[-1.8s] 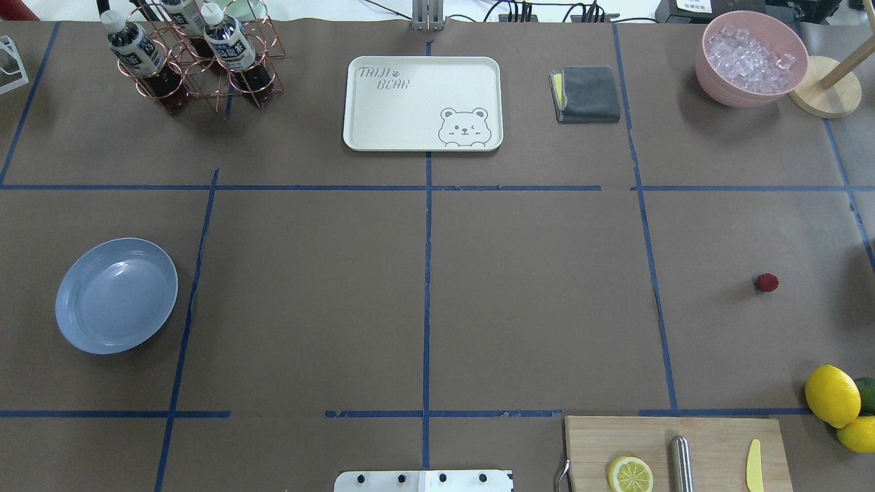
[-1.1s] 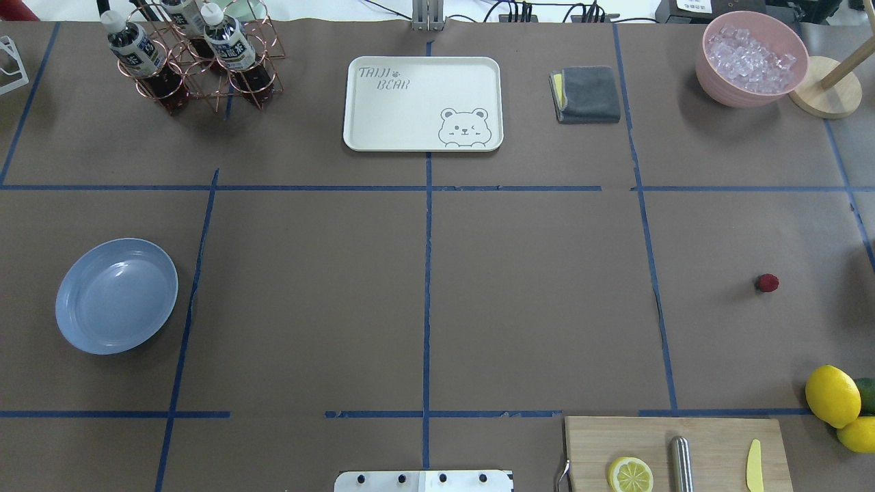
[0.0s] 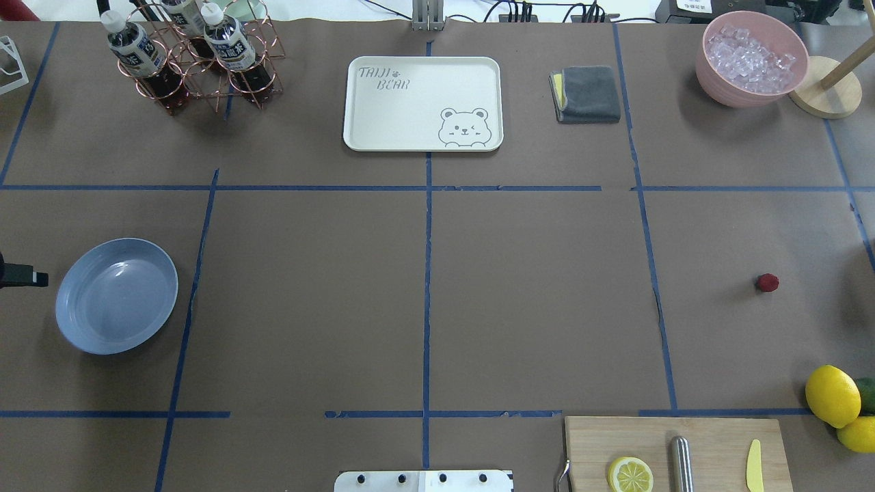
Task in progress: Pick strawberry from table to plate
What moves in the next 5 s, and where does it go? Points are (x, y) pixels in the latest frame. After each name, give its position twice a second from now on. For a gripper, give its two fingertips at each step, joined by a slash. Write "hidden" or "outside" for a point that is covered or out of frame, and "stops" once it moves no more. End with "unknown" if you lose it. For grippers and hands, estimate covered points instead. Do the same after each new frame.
blue round plate: (116, 295) (116, 295) (117, 295) (118, 295) (131, 281) (172, 237) (212, 192) (318, 202) (394, 256) (417, 279) (418, 285)
robot's left gripper: outside/(41, 277) (22, 297)/(67, 291) (39, 301)/(76, 296) (58, 301)/(73, 299) (74, 298)/(78, 298) (79, 292)/(81, 292) (124, 227)/(127, 226) (241, 209)/(243, 208) (338, 276)/(341, 275) (363, 302)/(365, 301) (346, 293)/(377, 278)
robot's right gripper: outside outside outside outside outside outside outside (824, 170)/outside (790, 203)/(843, 205) (772, 214)/(826, 218) (768, 225)/(822, 229)

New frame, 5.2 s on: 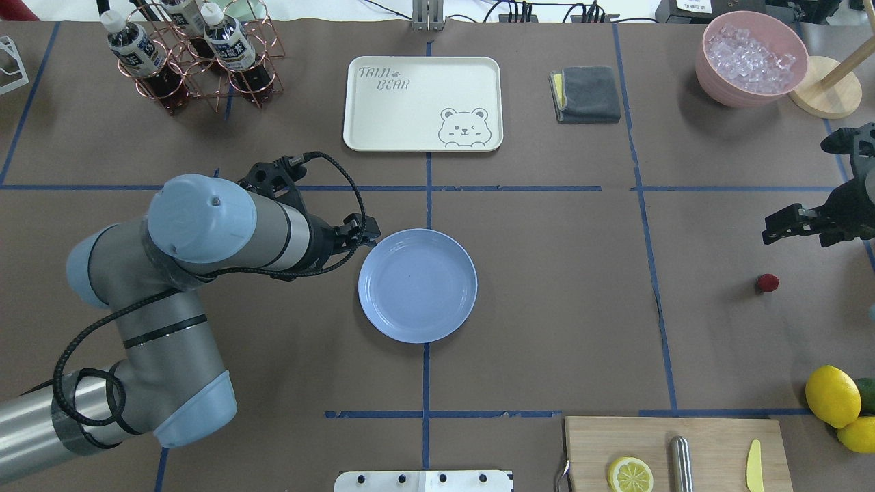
small red strawberry: (767, 283) (767, 283) (767, 283) (767, 283) (767, 283) (766, 280) (760, 267) (719, 246) (569, 219) (488, 236) (444, 252)
robot's left gripper: (325, 272)/(374, 250) (311, 248)/(361, 224) (309, 245)/(359, 222) (309, 245)/(359, 222) (309, 245)/(358, 222) (309, 245)/(358, 222) (308, 243)/(358, 220) (275, 205)/(328, 185) (217, 169)/(274, 165) (156, 140)/(214, 143) (145, 133)/(203, 137)
robot's right gripper: (765, 239)/(819, 241) (752, 267)/(804, 265) (746, 273)/(794, 270) (745, 282)/(790, 279) (749, 285)/(785, 284) (757, 284)/(774, 283) (751, 269)/(768, 267) (681, 220)/(700, 219) (549, 219)/(567, 221) (462, 232)/(480, 235) (433, 255)/(451, 258)

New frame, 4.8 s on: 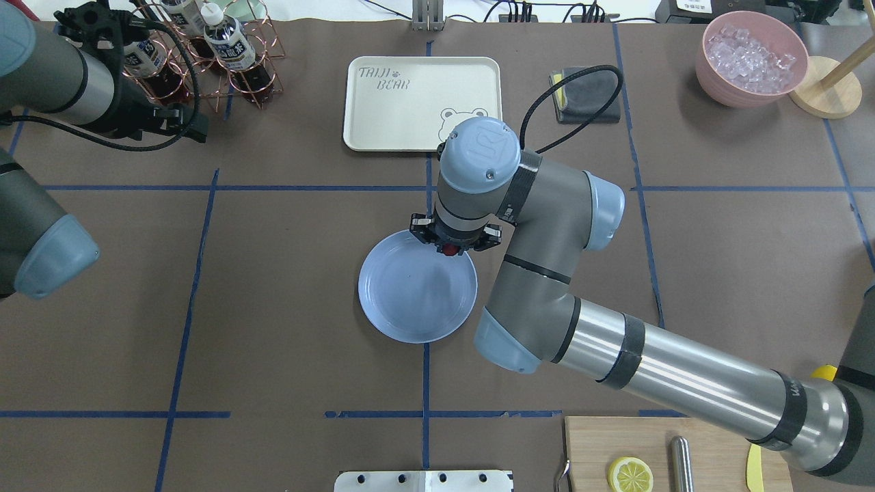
small red strawberry: (450, 247) (434, 262) (427, 278) (423, 286) stops
robot's left gripper: (146, 134)/(205, 138) (144, 132)/(203, 136) (144, 132)/(203, 136) (144, 132)/(202, 136) (143, 132)/(202, 135) (142, 131)/(201, 134) (127, 122)/(186, 127) (37, 90)/(97, 107) outside outside outside
robot's right gripper: (441, 249)/(459, 251) (424, 265)/(442, 267) (418, 279)/(435, 281) (415, 289)/(433, 291) (413, 292)/(431, 294) (391, 279)/(440, 285) (445, 210)/(503, 213) (607, 145)/(669, 136) (800, 141)/(858, 128) outside outside

